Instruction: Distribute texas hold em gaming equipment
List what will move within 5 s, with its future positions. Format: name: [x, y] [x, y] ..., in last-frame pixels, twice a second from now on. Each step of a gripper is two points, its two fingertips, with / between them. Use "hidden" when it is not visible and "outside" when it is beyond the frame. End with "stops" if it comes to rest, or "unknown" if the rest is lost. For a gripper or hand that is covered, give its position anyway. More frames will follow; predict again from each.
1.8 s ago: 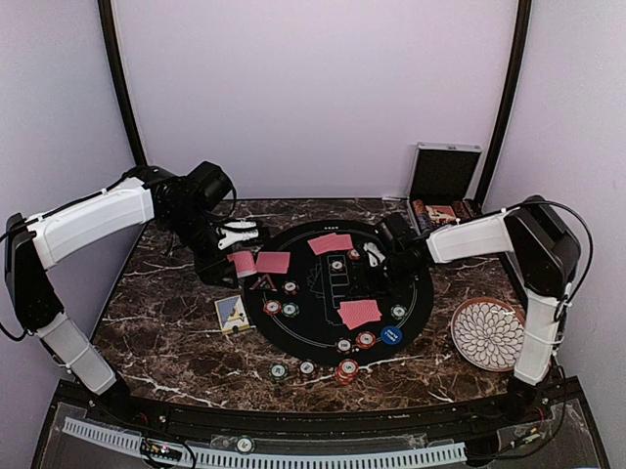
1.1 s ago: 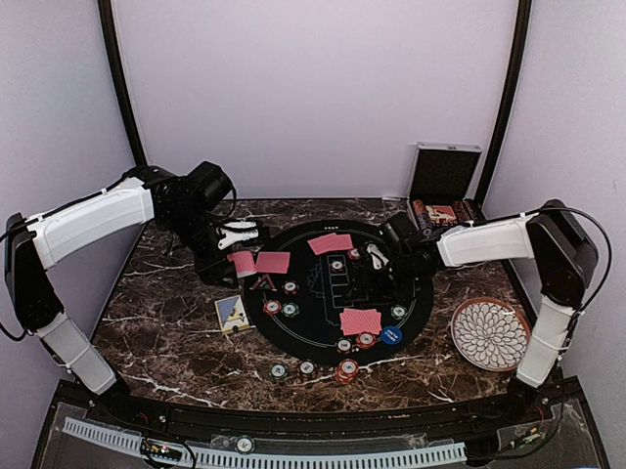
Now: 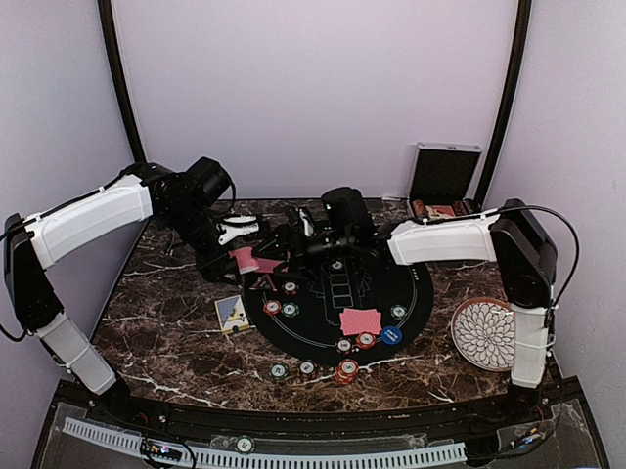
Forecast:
playing card with red pips: [241, 258] [241, 257] [243, 257] [246, 258] [251, 258] [256, 258] [273, 249] [325, 242] [363, 237] hidden [351, 278]
right gripper: [253, 252]/[275, 271] [240, 255]/[254, 277] [239, 256]/[247, 275] [244, 255]/[251, 269] [254, 254]/[257, 259] [264, 252]/[267, 257] [286, 240]/[288, 244] [331, 233]/[334, 236] [358, 237]/[363, 238] [340, 266]/[346, 264] [332, 283]/[338, 280]

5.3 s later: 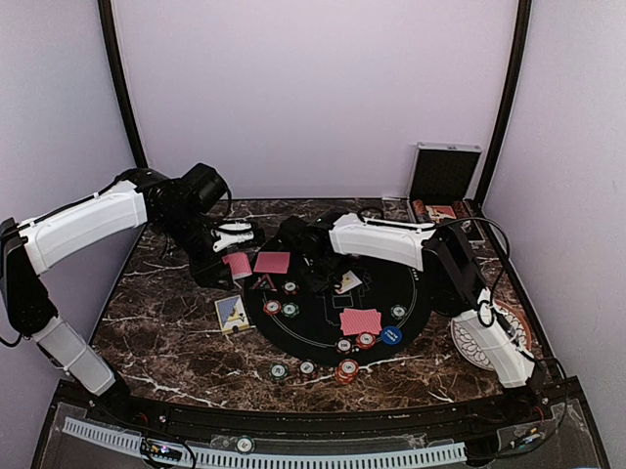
playing card with red pips: [345, 282] [343, 271] [341, 272] [340, 271] [337, 271] [332, 271] stops
right gripper: [328, 289]/[336, 284] [322, 272]/[341, 270] [321, 267]/[344, 270] [334, 256]/[357, 262] [333, 258]/[356, 264] [326, 266]/[348, 269] [327, 265]/[345, 270] [325, 263]/[343, 270] [325, 259]/[346, 266] [321, 251]/[344, 262] [311, 237]/[332, 256]

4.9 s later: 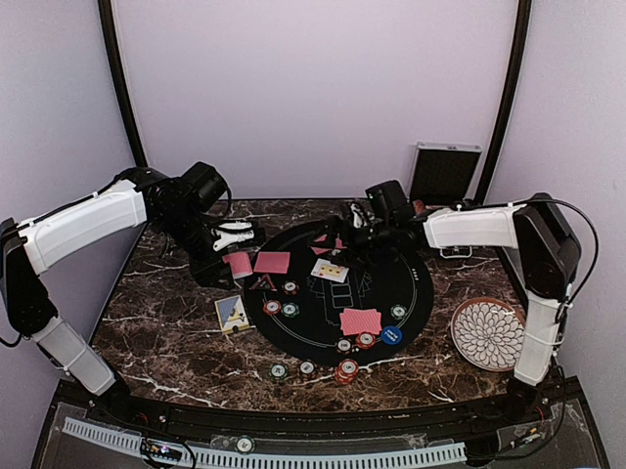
playing card with black pips: [235, 263] [235, 262] [236, 259] [237, 254] [237, 254] [238, 255] [240, 256] [241, 259] [246, 258] [251, 257] [256, 259]
right gripper: [312, 240]/[334, 258] [307, 228]/[326, 251] [288, 232]/[305, 256] [258, 250]/[275, 273] [248, 250]/[262, 273] [242, 251]/[253, 275] [235, 252]/[244, 276] [238, 256]/[246, 275] [245, 253]/[254, 266] [251, 252]/[255, 257] [260, 253]/[263, 258]

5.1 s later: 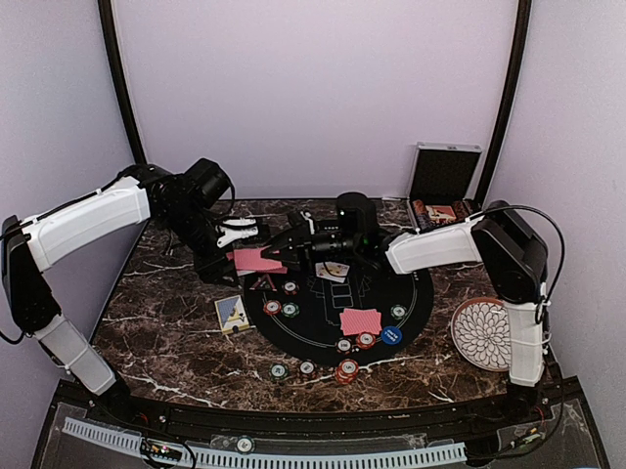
playing card with black pips: [257, 259] [277, 258] [325, 248] hidden hidden hidden [341, 278] stops
right gripper: [261, 253]/[264, 258] [280, 249]/[283, 254] [328, 238]/[332, 241] [351, 251]/[357, 250] [344, 265]/[352, 263] [331, 272]/[344, 269] [316, 270]/[332, 271] [299, 253]/[315, 266] [268, 243]/[288, 265] [250, 251]/[266, 272] [237, 254]/[247, 276]

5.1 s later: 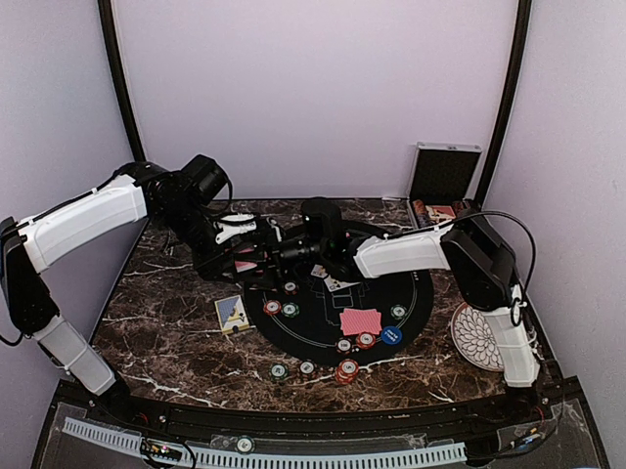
playing card with red pips: [239, 256] [240, 256] [244, 256] [248, 255] [257, 254] [283, 251] [323, 247] [379, 247] [353, 266] [345, 279] [334, 286]
right gripper: [235, 254]/[243, 277] [235, 257]/[242, 277] [240, 254]/[247, 264] [248, 253]/[253, 260] [259, 251]/[262, 256] [289, 246]/[292, 249] [330, 238]/[333, 241] [374, 241]/[380, 241] [335, 271]/[343, 268] [324, 288]/[336, 283] [316, 291]/[331, 286]

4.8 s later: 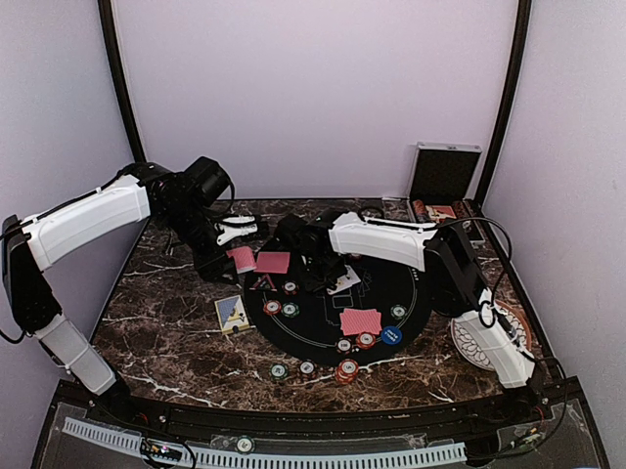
playing card with red pips: [338, 284] [328, 288] [325, 289] stops
right gripper: [319, 291]/[332, 286] [312, 290]/[330, 285] [304, 256]/[323, 265] [302, 238]/[322, 257] [280, 247]/[298, 270] [255, 252]/[272, 277] [249, 253]/[265, 278] [248, 254]/[261, 280] [242, 256]/[252, 280] [236, 259]/[242, 279] [240, 263]/[246, 282]

